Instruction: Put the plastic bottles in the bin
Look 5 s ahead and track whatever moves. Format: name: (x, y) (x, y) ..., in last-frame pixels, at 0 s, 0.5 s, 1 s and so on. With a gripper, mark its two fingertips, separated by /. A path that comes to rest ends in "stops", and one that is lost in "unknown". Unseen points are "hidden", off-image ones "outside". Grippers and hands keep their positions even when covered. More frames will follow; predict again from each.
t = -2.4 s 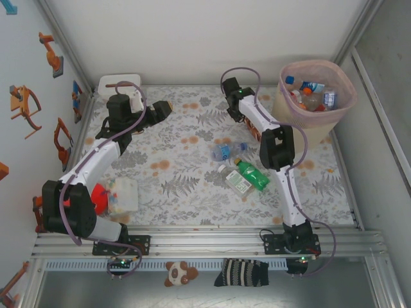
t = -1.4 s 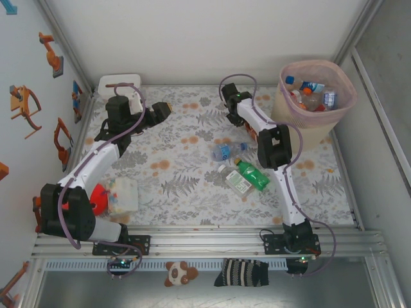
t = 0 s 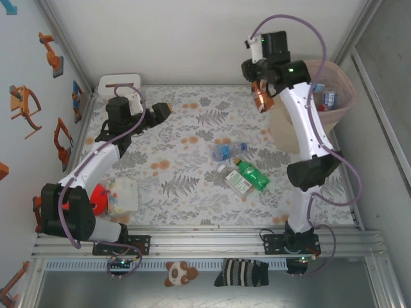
brown coffee bottle: (261, 95) (288, 95) (315, 95) (335, 96) (330, 101) stops
robot's left gripper: (160, 113)/(171, 109) (159, 112)/(169, 108) (161, 113)/(171, 109) (165, 115)/(173, 111) (165, 115)/(173, 110) (165, 115)/(173, 111) (171, 119)/(179, 115) (196, 123)/(206, 131) (212, 136)/(218, 150) (218, 145)/(223, 159) (218, 154)/(221, 165)
robot's right gripper: (246, 68)/(254, 66) (307, 39)/(316, 40) (327, 57)/(336, 55) (326, 67)/(334, 65) (320, 81)/(327, 79) (325, 83)/(340, 80) (327, 74)/(342, 75) (322, 85)/(335, 88) (321, 82)/(335, 85) (319, 84)/(333, 87) (318, 84)/(332, 86)

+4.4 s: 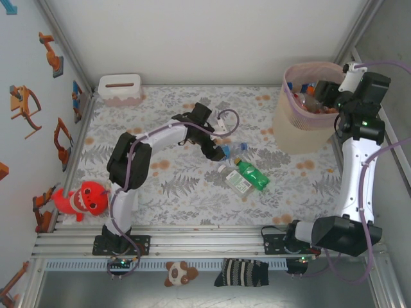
blue-label water bottle: (229, 151) (230, 151) (231, 143) (231, 122) (231, 106) (231, 104) (233, 103) (259, 102) (292, 102) (318, 103) (317, 111)
robot's left gripper: (218, 143)/(223, 157) (219, 154)/(222, 165) (218, 154)/(221, 162) (215, 133)/(219, 141) (222, 115)/(226, 124) (223, 114)/(227, 123) (222, 114)/(228, 126) (219, 110)/(226, 124) stops
robot's right gripper: (320, 84)/(333, 86) (318, 84)/(332, 86) (316, 84)/(329, 86) (294, 79)/(303, 83) (250, 86)/(255, 92) (242, 83)/(246, 88) (243, 84)/(246, 88) (291, 68)/(294, 73) (349, 69)/(352, 75) (335, 92)/(338, 98) (326, 95)/(331, 102)

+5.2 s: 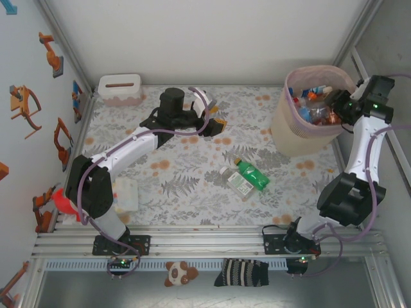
green soda bottle: (252, 175) (252, 175) (252, 175) (252, 175) (252, 175) (252, 175) (252, 175) (252, 175) (252, 175) (252, 169) (253, 149)
beige bin with pink rim: (315, 110) (319, 119) stops
robot's left gripper: (219, 111)/(226, 125) (219, 111)/(226, 125) (219, 110)/(226, 124) (219, 112)/(226, 125) (207, 109)/(216, 119) (191, 109)/(202, 115) (177, 116)/(188, 118) stops
robot's right gripper: (328, 100)/(336, 108) (334, 97)/(344, 107) (307, 96)/(313, 103) (308, 99)/(315, 105) (281, 94)/(290, 97) (241, 126)/(250, 124) (231, 153)/(239, 148) (233, 163)/(240, 158) (235, 164)/(240, 160) (237, 162)/(242, 158) (235, 133)/(240, 130)

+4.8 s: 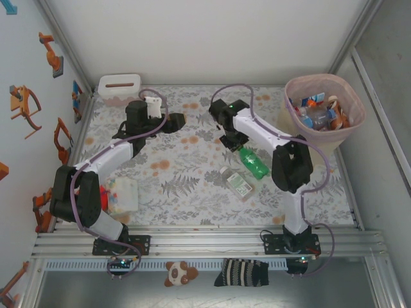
green soda bottle: (252, 162) (254, 130) (283, 111) (311, 92) (307, 96) (303, 100) (299, 105) (295, 106) stops
robot's right gripper: (236, 148)/(241, 145) (243, 108)/(250, 106) (291, 72)/(299, 72) (325, 67)/(333, 69) (314, 82)/(319, 84) (302, 84)/(307, 85) (292, 92)/(298, 91) (288, 97)/(301, 97) (296, 80)/(309, 82) (254, 111)/(265, 108) (227, 154)/(237, 148)

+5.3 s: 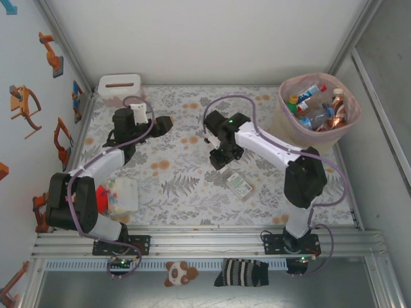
clear white-capped bottle: (238, 184) (238, 184) (238, 184) (236, 170) (254, 135) (292, 100) (315, 88) (317, 96) (316, 101) stops
robot's right gripper: (219, 166)/(228, 160) (219, 175)/(228, 168) (222, 176)/(229, 171) (220, 160)/(227, 155) (241, 116)/(251, 114) (304, 73)/(313, 76) (342, 63)/(346, 69) (332, 76)/(335, 81) (330, 85)/(337, 93) (331, 65)/(339, 71) (301, 72)/(307, 76)

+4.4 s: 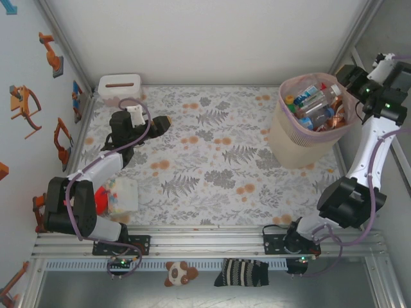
brown coffee bottle: (337, 113) (337, 113) (338, 113) (338, 112) (338, 111) (338, 110) (337, 109) (336, 107) (334, 102) (333, 98) (333, 97)
blue-label water bottle: (315, 119) (315, 119) (315, 119) (315, 119) (315, 118) (314, 116) (312, 114) (310, 112) (306, 106) (305, 102) (305, 101)
green soda bottle: (290, 107) (291, 107) (291, 107) (291, 107) (291, 107) (290, 104) (289, 101) (289, 97) (287, 90) (287, 86) (287, 85)
clear white-capped bottle: (318, 101) (318, 102) (318, 103) (319, 103) (320, 102) (320, 100) (320, 98) (320, 96) (321, 90) (319, 88) (320, 87)
beige bin with pink rim: (314, 120) (314, 120) (314, 120) (314, 120) (314, 120) (313, 118) (312, 117) (311, 114) (309, 108) (308, 105) (309, 105)
robot's left gripper: (161, 122)/(170, 121) (161, 123)/(170, 121) (161, 123)/(170, 121) (161, 124)/(171, 123) (154, 128)/(166, 127) (145, 129)/(161, 129) (128, 136)/(150, 135) (117, 142)/(140, 143) (120, 143)/(142, 145) (121, 144)/(142, 146) (118, 142)/(139, 143)
robot's right gripper: (338, 70)/(347, 76) (300, 69)/(306, 74) (308, 76)/(315, 80) (324, 84)/(334, 89) (315, 129)/(336, 139) (303, 156)/(324, 165) (296, 166)/(315, 174) (285, 152)/(302, 155) (283, 145)/(301, 147) (276, 146)/(294, 147) (276, 143)/(297, 145)

